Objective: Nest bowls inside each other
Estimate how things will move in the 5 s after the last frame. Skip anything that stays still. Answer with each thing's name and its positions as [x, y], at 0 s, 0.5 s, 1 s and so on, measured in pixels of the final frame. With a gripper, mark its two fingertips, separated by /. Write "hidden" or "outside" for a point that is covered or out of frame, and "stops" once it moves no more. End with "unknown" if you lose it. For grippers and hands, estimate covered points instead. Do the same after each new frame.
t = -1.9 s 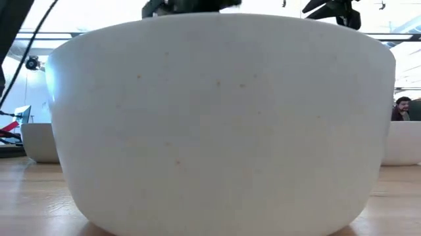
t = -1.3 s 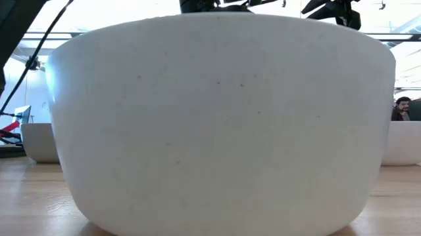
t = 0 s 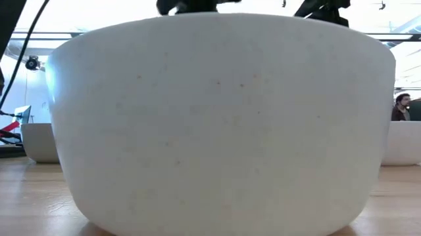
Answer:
left gripper: [194, 79]/[217, 79] [195, 94]/[219, 94] [185, 84]/[211, 84] [159, 56]/[182, 56] [134, 74]/[160, 74] [128, 98]/[155, 98] [128, 98]/[155, 98] [130, 92]/[156, 92] [136, 66]/[161, 66] [138, 56]/[161, 56] [138, 56]/[161, 56]
right gripper: [291, 18]/[297, 23] [288, 18]/[294, 22] [289, 20]/[296, 24] [300, 29]/[309, 32] [312, 39]/[326, 43] [312, 39]/[326, 43] [312, 39]/[326, 43] [316, 45]/[331, 48] [336, 73]/[357, 77] [355, 109]/[382, 112] [366, 130]/[395, 131]

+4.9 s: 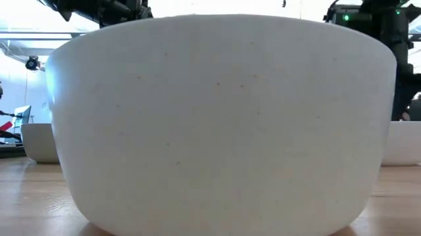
white bowl: [391, 143] [385, 143] [379, 143] [372, 142] hidden hidden hidden hidden hidden hidden hidden
left gripper: [138, 56]/[161, 56] [138, 56]/[161, 56] [138, 56]/[161, 56] [141, 56]/[164, 56] [141, 56]/[164, 56] [141, 56]/[164, 56] [133, 48]/[159, 45] [126, 43]/[153, 40] [128, 44]/[154, 41] [131, 46]/[157, 42] [132, 46]/[158, 43]
right gripper: [365, 128]/[395, 130] [372, 138]/[395, 136] [363, 139]/[381, 137] [359, 137]/[370, 137] [337, 105]/[346, 105] [309, 66]/[317, 67] [263, 68]/[270, 69] [245, 79]/[253, 79] [245, 75]/[253, 75] [246, 67]/[254, 67] [247, 66]/[255, 66]

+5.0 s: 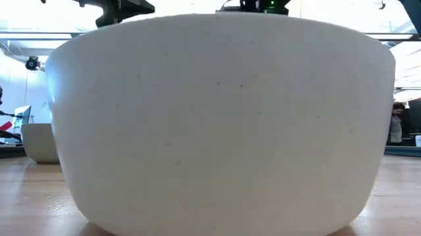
right gripper: [247, 66]/[255, 66] [236, 74]/[244, 74] [239, 83]/[247, 83] [240, 90]/[250, 90] [240, 93]/[251, 93] [240, 93]/[251, 93] [240, 91]/[251, 91] [241, 87]/[252, 87] [242, 83]/[253, 83] [242, 84]/[253, 84] [240, 90]/[252, 90]

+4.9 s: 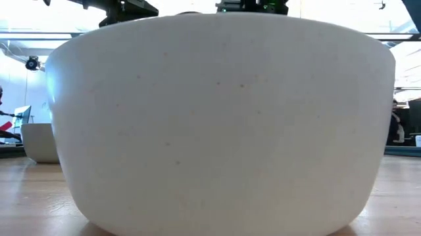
white bowl: [58, 143] [58, 143] [58, 143] [58, 143] [58, 143] [58, 143] [58, 143] [58, 143] [62, 143] [74, 129] hidden
left gripper: [135, 48]/[161, 45] [135, 48]/[161, 45] [135, 48]/[161, 45] [135, 48]/[161, 45] [112, 79]/[139, 76] [90, 106]/[116, 103] [79, 121]/[105, 118] [82, 139]/[105, 134] [89, 136]/[99, 134] [99, 121]/[107, 120] [151, 72]/[160, 71]
right gripper: [240, 90]/[251, 90] [239, 89]/[253, 89] [239, 92]/[257, 92] [234, 85]/[255, 85] [238, 65]/[260, 65] [242, 51]/[265, 51] [243, 49]/[266, 49] [245, 49]/[268, 49] [247, 49]/[270, 49] [247, 49]/[270, 49] [263, 49]/[286, 49]

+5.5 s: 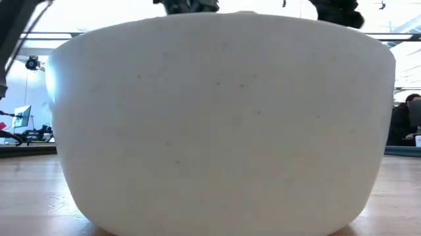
left gripper: [207, 52]/[216, 51] [213, 69]/[221, 68] [219, 67]/[228, 66] [218, 70]/[226, 68] [217, 73]/[226, 72] [216, 73]/[226, 72] [215, 72]/[226, 71] [212, 68]/[227, 68] [209, 66]/[226, 66] [206, 69]/[225, 69] [202, 71]/[224, 71]
right gripper: [303, 46]/[322, 51] [316, 46]/[336, 51] [309, 46]/[328, 51] [304, 46]/[324, 51] [304, 46]/[324, 51] [304, 46]/[324, 51] [304, 46]/[323, 51] [303, 46]/[323, 51] [302, 45]/[322, 50] [301, 44]/[321, 49] [300, 43]/[320, 47]

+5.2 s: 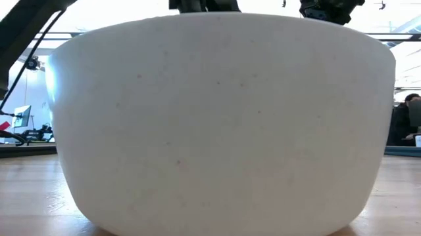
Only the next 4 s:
white bowl: hidden hidden hidden hidden hidden hidden [21, 74] [112, 19] [209, 10]
left gripper: [201, 72]/[224, 72] [133, 60]/[158, 58] outside outside outside outside outside [106, 25]/[117, 21] [176, 23]/[184, 18]
right gripper: [299, 43]/[319, 46] [299, 43]/[319, 46] [295, 43]/[315, 46] stops

